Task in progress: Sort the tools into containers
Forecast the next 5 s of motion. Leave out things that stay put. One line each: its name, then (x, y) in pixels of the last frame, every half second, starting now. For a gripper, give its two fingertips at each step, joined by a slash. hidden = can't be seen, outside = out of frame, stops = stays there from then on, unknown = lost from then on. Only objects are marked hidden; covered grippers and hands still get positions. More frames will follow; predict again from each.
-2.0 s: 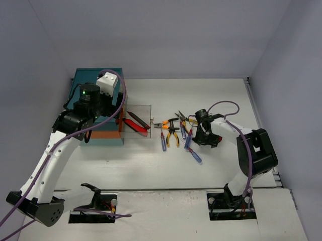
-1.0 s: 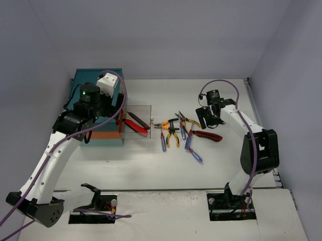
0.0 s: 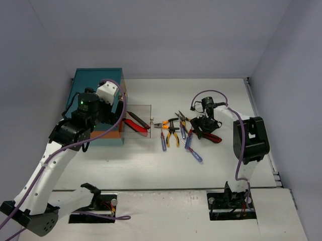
red and black utility knife: (207, 137) (188, 117) (159, 99) (136, 110) (134, 113) (139, 115) (139, 117) (137, 120) (136, 121) (133, 121) (121, 121)
red utility knife: (135, 127) (135, 127) (135, 127) (135, 127) (135, 127) (135, 127) (135, 127) (135, 127) (135, 127) (132, 127) (120, 127)
black utility knife: (138, 120) (138, 120) (138, 120) (137, 121) (136, 121) (135, 121) (135, 122) (135, 123) (135, 123) (132, 123) (120, 124)
small clear drawer: (137, 122) (137, 122) (137, 122) (137, 122) (137, 122) (137, 122) (137, 122) (137, 122) (137, 122) (134, 122) (120, 122)
robot's left gripper: (99, 104)/(118, 112) (103, 104)/(120, 112) (96, 99)/(116, 104) (86, 98)/(107, 101) (86, 99)/(107, 102) (87, 99)/(108, 103) (88, 100)/(109, 103) (90, 99)/(111, 103) (93, 92)/(112, 94) (103, 100)/(120, 103) (108, 98)/(125, 99)
robot's right gripper: (200, 139)/(208, 134) (208, 140)/(211, 139) (159, 94)/(163, 92) (130, 109)/(133, 107) (126, 115)/(129, 112) (134, 113)/(137, 111) (134, 114)/(137, 111) (131, 119)/(139, 111) (161, 99)/(168, 97) (155, 117)/(159, 115) (135, 114)/(140, 113)

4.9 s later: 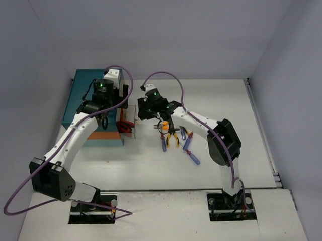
small clear drawer: (122, 122) (111, 122) stops
small clear drawer: (113, 96) (113, 96) (113, 96) (113, 96) (113, 96) (113, 96) (113, 96) (113, 96) (116, 97) (126, 98) (132, 98)
robot's left gripper: (107, 98)/(124, 100) (109, 100)/(126, 100) (106, 101)/(124, 102) (95, 101)/(113, 103) (89, 104)/(108, 107) (90, 106)/(109, 109) stops
robot's right gripper: (139, 115)/(144, 114) (122, 115)/(126, 115) (122, 116)/(126, 116) (134, 91)/(139, 91) (127, 94)/(132, 97) (124, 91)/(126, 93) (123, 94)/(125, 96) (122, 97)/(124, 97) (128, 98)/(129, 99) (139, 99)/(140, 100) (146, 100)/(147, 100)

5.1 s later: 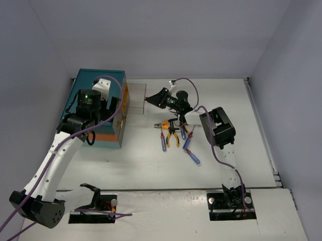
blue-handled screwdriver: (190, 137) (190, 137) (190, 137) (190, 137) (190, 137) (192, 135) (183, 91) (148, 87) (140, 91) (138, 95) (140, 101)
blue-handled screwdriver: (190, 153) (190, 153) (190, 153) (190, 153) (192, 154) (197, 155) stops
robot's right gripper: (147, 100)/(148, 101) (151, 100)/(153, 101) (156, 98)/(160, 100) (179, 98)/(188, 100) (184, 139)/(193, 141) (190, 142)/(192, 143) (184, 103)/(187, 103) (150, 91)/(152, 89) (139, 95)/(141, 93) (140, 102)/(142, 101) (141, 102)/(147, 98)

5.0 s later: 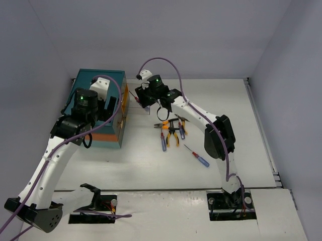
blue-handled screwdriver: (197, 157) (197, 157) (197, 157) (197, 156) (188, 137) (156, 80) (135, 96) (127, 102) (124, 104) stops
robot's left gripper: (86, 104)/(106, 109) (87, 102)/(107, 108) (90, 101)/(110, 107) (93, 102)/(112, 108) (93, 101)/(112, 107) (92, 101)/(111, 107) (89, 101)/(109, 106) (91, 101)/(110, 107) stops
robot's right gripper: (141, 101)/(147, 97) (169, 110)/(177, 107) (190, 148)/(201, 147) (194, 155)/(201, 155) (188, 135)/(190, 135) (147, 78)/(148, 77) (133, 94)/(138, 92) (160, 97)/(167, 95) (182, 129)/(186, 129) (181, 134)/(185, 134) (184, 136)/(186, 135)

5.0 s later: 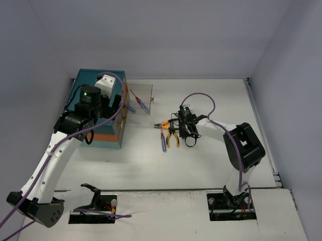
blue-handled screwdriver: (181, 127) (185, 110) (145, 83) (136, 95) (129, 103) stops
blue-handled screwdriver: (163, 139) (163, 139) (163, 139) (163, 139) (163, 139) (163, 139) (162, 137) (162, 114) (147, 108) (136, 103) (135, 103)
robot's left gripper: (93, 101)/(112, 107) (93, 101)/(112, 107) (92, 100)/(111, 106) (89, 100)/(109, 105) (92, 100)/(111, 106) (95, 101)/(114, 106) (92, 102)/(112, 107) (94, 103)/(113, 108) (94, 103)/(113, 108) (94, 103)/(113, 108) (102, 101)/(120, 106)
robot's right gripper: (183, 135)/(185, 135) (186, 119)/(188, 119) (151, 92)/(153, 91) (144, 101)/(152, 97) (165, 124)/(174, 122) (160, 138)/(166, 136) (162, 139)/(163, 139) (162, 117)/(164, 116) (138, 93)/(139, 92) (134, 98)/(140, 95) (171, 87)/(172, 87)

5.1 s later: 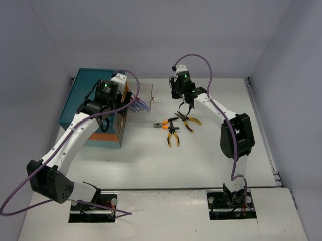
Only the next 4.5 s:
small clear drawer: (139, 99) (136, 99) (119, 98) (114, 97) stops
wide clear drawer: (110, 120) (110, 120) (110, 120) (110, 120) (110, 120) (110, 120) (110, 120) (110, 120) (116, 120) (132, 121)
orange and black pliers: (167, 125) (167, 125) (167, 125) (167, 125) (167, 125) (167, 125) (167, 125) (167, 125) (168, 125) (175, 125)
robot's right gripper: (172, 94)/(173, 94) (151, 100)/(152, 100) (133, 106)/(133, 106) (122, 103)/(123, 103) (132, 115)/(136, 115) (128, 114)/(133, 116) (126, 118)/(128, 120) (124, 120)/(125, 121) (132, 120)/(133, 121) (149, 121)/(149, 122)

